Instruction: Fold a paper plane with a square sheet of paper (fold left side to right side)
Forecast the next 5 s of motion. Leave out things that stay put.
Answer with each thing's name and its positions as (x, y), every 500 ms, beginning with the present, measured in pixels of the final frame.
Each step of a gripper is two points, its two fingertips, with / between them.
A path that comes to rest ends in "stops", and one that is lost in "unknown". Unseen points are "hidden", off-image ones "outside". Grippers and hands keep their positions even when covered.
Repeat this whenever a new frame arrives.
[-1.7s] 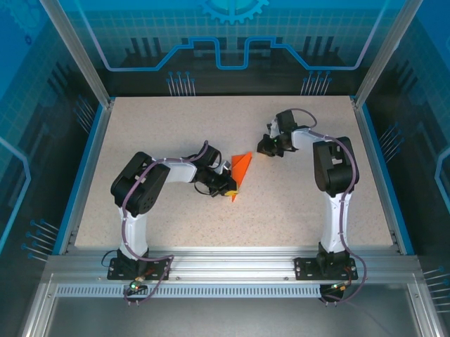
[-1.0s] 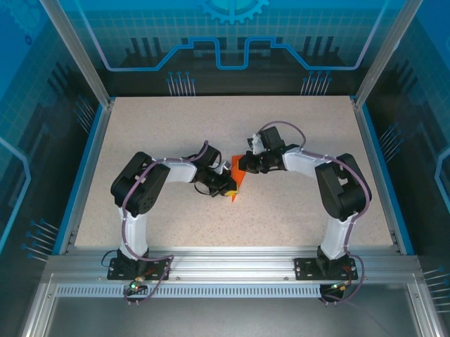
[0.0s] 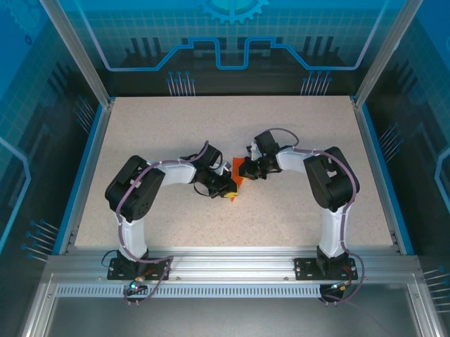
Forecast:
orange paper plane: (240, 173) (240, 173) (240, 173) (240, 173) (240, 173) (240, 173) (240, 172) (240, 171) (239, 172) (233, 176) (231, 179)
robot's left gripper: (237, 194)/(237, 194) (236, 197)/(236, 197) (235, 198)/(236, 198) (235, 198)/(235, 198) (234, 200)/(234, 200) (231, 204)/(231, 204) (221, 189)/(226, 187) (208, 173)/(219, 169) (204, 170)/(215, 166) (191, 163)/(206, 159) (191, 164)/(206, 160)
robot's right gripper: (239, 176)/(240, 176) (239, 176)/(240, 176) (239, 176)/(240, 176) (240, 176)/(241, 176) (240, 177)/(241, 177) (240, 176)/(240, 177) (243, 163)/(249, 164) (236, 172)/(247, 173) (242, 170)/(243, 170) (230, 172)/(230, 172) (243, 182)/(244, 182)

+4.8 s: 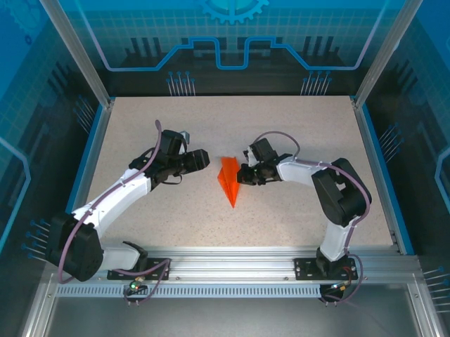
orange paper plane: (229, 179) (233, 179) (237, 180) (240, 180) (240, 180) (240, 180) (239, 180) (256, 153) (260, 143) (258, 146) (256, 149)
robot's right gripper: (238, 180)/(238, 180) (247, 183)/(250, 183) (253, 174)/(264, 175) (249, 176)/(266, 176) (236, 189)/(251, 188) (237, 189)/(247, 188) (240, 191)/(242, 191) (257, 168)/(257, 168) (262, 153)/(263, 153) (258, 157)/(260, 157) (256, 159)/(261, 159)

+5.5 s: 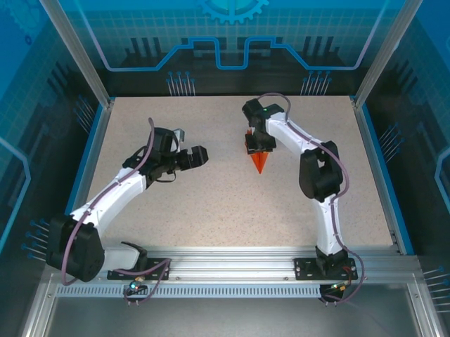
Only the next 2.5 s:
robot's left gripper: (184, 161)/(205, 156) (158, 147)/(180, 138) (137, 150)/(162, 145) (144, 154)/(169, 153) (150, 162)/(173, 162) (147, 160)/(170, 160)
robot's right gripper: (253, 153)/(262, 152) (274, 152)/(296, 150) (306, 166)/(333, 168) (299, 162)/(323, 162) (292, 159)/(316, 157) (292, 159)/(315, 156)

